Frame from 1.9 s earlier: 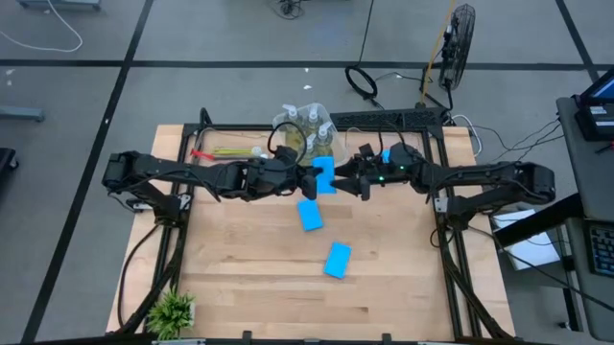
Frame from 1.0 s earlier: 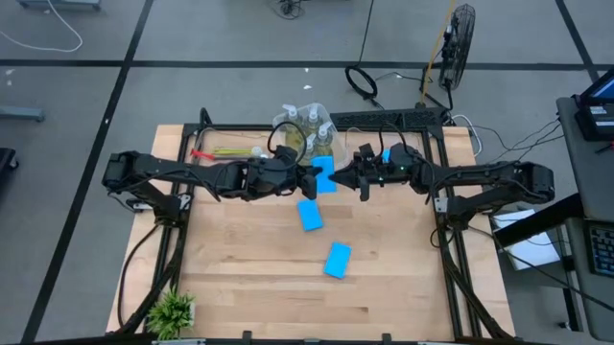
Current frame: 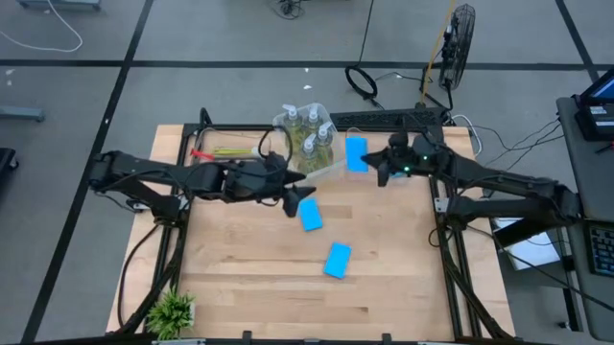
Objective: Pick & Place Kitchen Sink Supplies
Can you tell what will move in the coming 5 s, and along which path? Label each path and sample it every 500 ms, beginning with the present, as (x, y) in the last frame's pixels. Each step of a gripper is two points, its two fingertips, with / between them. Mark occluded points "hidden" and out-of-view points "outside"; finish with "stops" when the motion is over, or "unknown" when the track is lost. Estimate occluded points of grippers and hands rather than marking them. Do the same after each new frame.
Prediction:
blue sponge: (357, 154) (384, 143) (381, 151) (380, 156) (380, 159) (381, 161) stops
robot's left gripper: (308, 175)/(316, 188) (299, 188)/(307, 203) (299, 187)/(306, 203) (294, 181)/(302, 197) (279, 188)/(283, 202) (270, 187)/(272, 201) (270, 187)/(272, 201) (270, 188)/(272, 201) (270, 187)/(272, 201) (288, 193)/(291, 206) (299, 210)/(310, 218)
robot's right gripper: (359, 158)/(359, 158) (387, 145)/(387, 145) (384, 151)/(384, 151) (381, 157)/(381, 157) (382, 160)/(382, 160) (383, 162)/(386, 160) (382, 157)/(388, 154) (379, 154)/(383, 151) (375, 186)/(376, 182) (380, 200)/(379, 195) (384, 193)/(383, 187)

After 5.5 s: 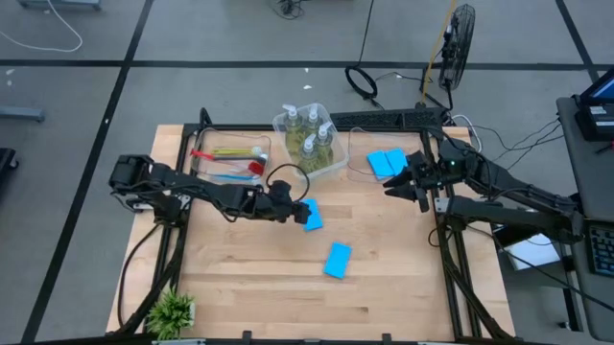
blue sponge: (310, 215) (310, 215) (310, 215) (310, 215) (310, 215) (311, 215) (311, 217) (320, 217) (335, 198) (341, 189) (340, 188)
robot's left gripper: (299, 211)/(312, 213) (291, 212)/(307, 213) (298, 211)/(313, 213) (297, 210)/(313, 212) (295, 208)/(311, 210) (296, 217)/(311, 218) (301, 220)/(305, 221) (313, 219)/(314, 219) (330, 196)/(330, 196) (337, 188)/(337, 188) (336, 189)/(336, 189)
robot's right gripper: (385, 193)/(384, 187) (384, 191)/(383, 185) (384, 189)/(383, 184) (384, 189)/(383, 184) (384, 189)/(383, 184) (384, 189)/(383, 184) (384, 189)/(383, 184) (384, 189)/(383, 184) (379, 190)/(379, 184) (360, 194)/(359, 183) (343, 192)/(342, 182)

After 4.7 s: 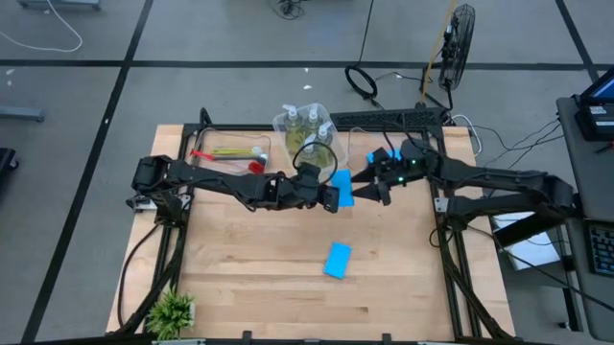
blue sponge: (342, 188) (339, 189) (339, 188) (359, 197) (383, 209) (376, 190) (362, 163) (378, 146) (373, 153) (368, 158) (368, 159)
robot's left gripper: (336, 189)/(336, 189) (335, 189)/(335, 189) (334, 189)/(334, 189) (329, 188)/(335, 193) (305, 185)/(315, 195) (306, 186)/(314, 194) (303, 190)/(310, 196) (285, 184)/(290, 188) (270, 182)/(275, 185) (271, 186)/(275, 190) (272, 191)/(276, 196)
robot's right gripper: (351, 193)/(350, 182) (340, 190)/(341, 182) (340, 184)/(340, 183) (344, 182)/(344, 182) (378, 204)/(378, 204) (386, 204)/(386, 204) (362, 161)/(362, 161) (379, 142)/(379, 142) (371, 150)/(371, 150) (368, 154)/(370, 152) (366, 153)/(371, 151)

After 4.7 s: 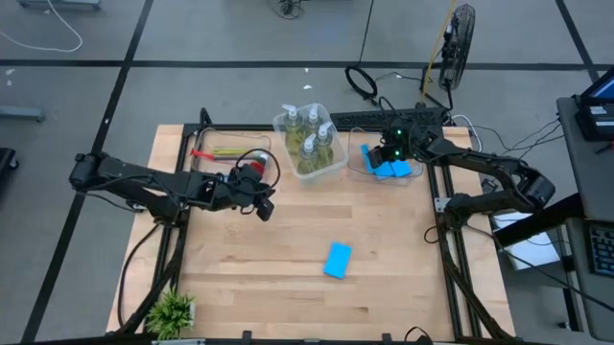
robot's left gripper: (271, 186)/(275, 190) (275, 196)/(278, 200) (282, 200)/(286, 205) (284, 201)/(288, 206) (284, 200)/(287, 205) (284, 198)/(288, 203) (284, 198)/(288, 203) (284, 199)/(288, 204) (306, 219)/(309, 224) (323, 240)/(326, 245) (329, 252)/(333, 256)
robot's right gripper: (367, 154)/(371, 152) (367, 151)/(372, 148) (366, 158)/(368, 156) (363, 160)/(363, 160) (373, 156)/(373, 156) (365, 162)/(365, 162) (371, 157)/(371, 157) (375, 154)/(375, 154) (379, 174)/(379, 174) (398, 180)/(397, 179) (402, 185)/(402, 180)

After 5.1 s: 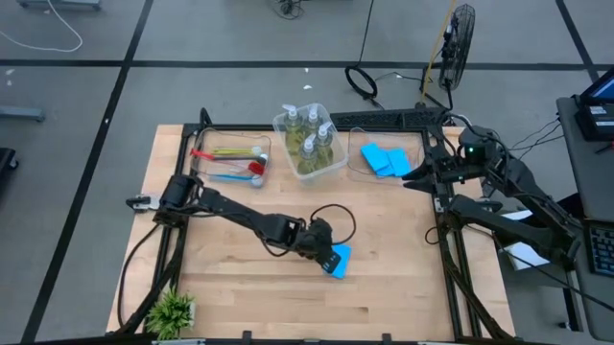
blue sponge: (337, 260) (337, 260) (337, 260) (337, 261) (338, 260) (347, 238) (352, 213) (355, 189) (354, 182) (356, 173) (375, 154)
robot's left gripper: (328, 253)/(332, 256) (330, 248)/(335, 251) (331, 244)/(339, 250) (326, 252)/(337, 259) (329, 258)/(329, 258) (339, 239)/(339, 239) (349, 198)/(349, 198) (349, 182)/(349, 182) (347, 179)/(347, 179) (347, 179)/(349, 180) (316, 187)/(321, 195)
robot's right gripper: (403, 185)/(402, 180) (403, 186)/(402, 179) (403, 186)/(402, 179) (403, 186)/(402, 179) (403, 186)/(402, 179) (403, 188)/(401, 182) (389, 194)/(384, 186) (366, 187)/(363, 179) (356, 180)/(355, 175) (356, 173)/(356, 173) (376, 145)/(376, 145)

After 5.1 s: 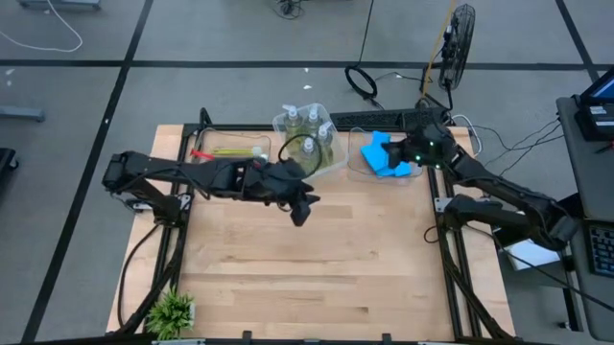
blue sponge: (380, 149) (390, 157) (394, 161) stops
robot's left gripper: (315, 189)/(320, 198) (313, 195)/(317, 205) (313, 192)/(317, 202) (313, 196)/(316, 206) (294, 192)/(297, 201) (259, 189)/(261, 197) (246, 192)/(248, 200) (244, 192)/(246, 200) (237, 192)/(239, 201) (235, 196)/(237, 204) (233, 196)/(235, 204)
robot's right gripper: (380, 144)/(380, 144) (394, 152)/(394, 152) (394, 159)/(397, 158) (394, 157)/(401, 155) (399, 154)/(404, 153) (398, 152)/(400, 150) (401, 161)/(401, 159) (388, 180)/(387, 177) (385, 193)/(384, 190) stops

